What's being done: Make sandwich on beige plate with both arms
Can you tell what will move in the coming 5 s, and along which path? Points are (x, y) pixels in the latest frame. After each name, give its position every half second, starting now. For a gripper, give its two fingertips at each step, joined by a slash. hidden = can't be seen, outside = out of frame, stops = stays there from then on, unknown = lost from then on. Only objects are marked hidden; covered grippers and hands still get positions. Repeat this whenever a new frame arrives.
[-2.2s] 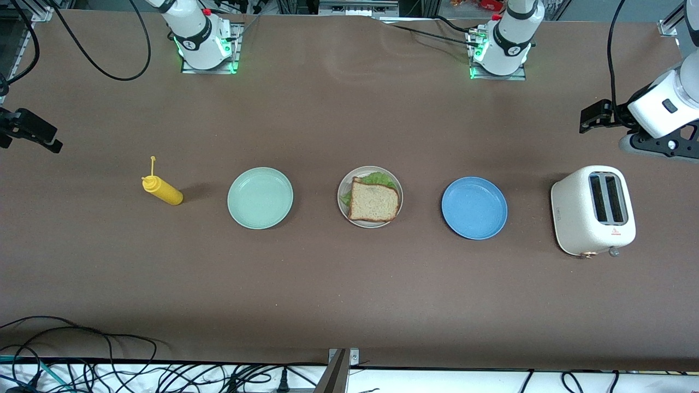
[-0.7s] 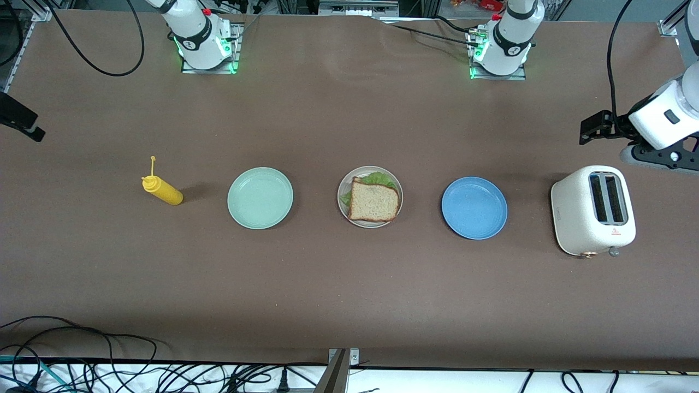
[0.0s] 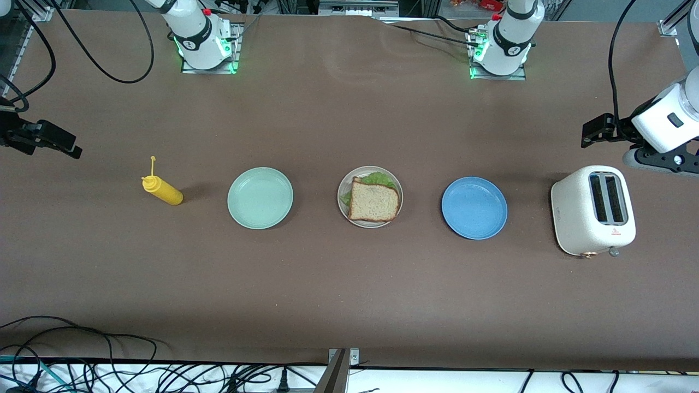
robot's right gripper: (35, 151)/(78, 154) (36, 152)/(78, 157) (37, 152)/(78, 159) (38, 153)/(80, 159) (39, 153)/(80, 159) (39, 153)/(81, 160) (50, 155)/(91, 161) stops

